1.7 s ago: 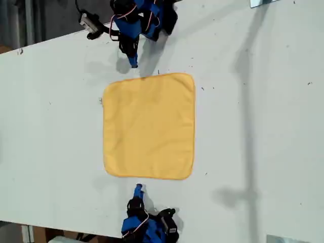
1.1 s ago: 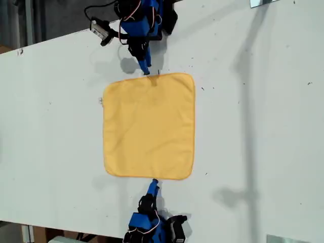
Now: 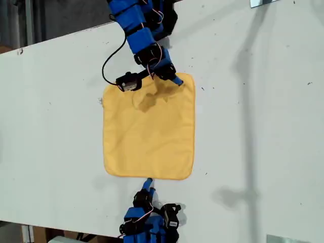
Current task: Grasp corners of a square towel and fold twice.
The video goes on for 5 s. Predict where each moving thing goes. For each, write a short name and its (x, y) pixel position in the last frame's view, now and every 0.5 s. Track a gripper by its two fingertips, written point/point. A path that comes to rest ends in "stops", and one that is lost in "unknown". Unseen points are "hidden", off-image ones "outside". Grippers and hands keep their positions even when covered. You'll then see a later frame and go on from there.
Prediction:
yellow towel: (149, 127) (149, 127) (149, 127) (149, 127) (149, 127) (150, 128) (140, 129) (122, 130) (109, 130) (109, 130) (113, 129)
robot's left gripper: (152, 186)/(151, 180) (152, 186)/(151, 180) (156, 185)/(155, 178) (182, 174)/(184, 164) (187, 179)/(187, 169) (191, 170)/(191, 170) (174, 171)/(174, 171) (111, 170)/(111, 169) (81, 177)/(81, 177) (90, 177)/(90, 177) (112, 173)/(112, 173)
robot's right gripper: (170, 69)/(176, 80) (182, 73)/(188, 83) (183, 82)/(183, 82) (184, 81)/(184, 81) (186, 82)/(186, 82) (186, 82)/(186, 82) (160, 86)/(160, 86) (104, 88)/(104, 88) (78, 83)/(78, 83) (93, 88)/(93, 88) (106, 82)/(106, 82)

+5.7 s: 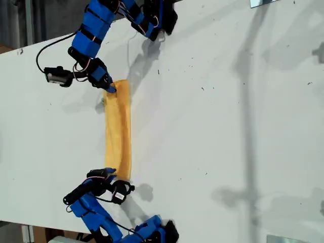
yellow towel: (118, 129) (123, 129) (123, 129) (122, 113) (119, 103) (118, 108) (117, 117) (117, 120) stops
robot's left gripper: (114, 174)/(114, 172) (108, 179)/(107, 168) (112, 187)/(110, 179) (126, 194)/(123, 186) (140, 189)/(137, 182) (142, 187)/(139, 181) (142, 187)/(140, 181) (142, 187)/(139, 181) (142, 187)/(140, 181) (140, 188)/(138, 183) (142, 189)/(140, 184)
robot's right gripper: (111, 83)/(112, 88) (111, 81)/(113, 98) (118, 75)/(120, 91) (119, 70)/(119, 71) (108, 57)/(108, 57) (96, 92)/(96, 92) (105, 123)/(105, 123) (104, 126)/(107, 136) (116, 85)/(116, 95) (136, 66)/(135, 71) (139, 59)/(137, 62)

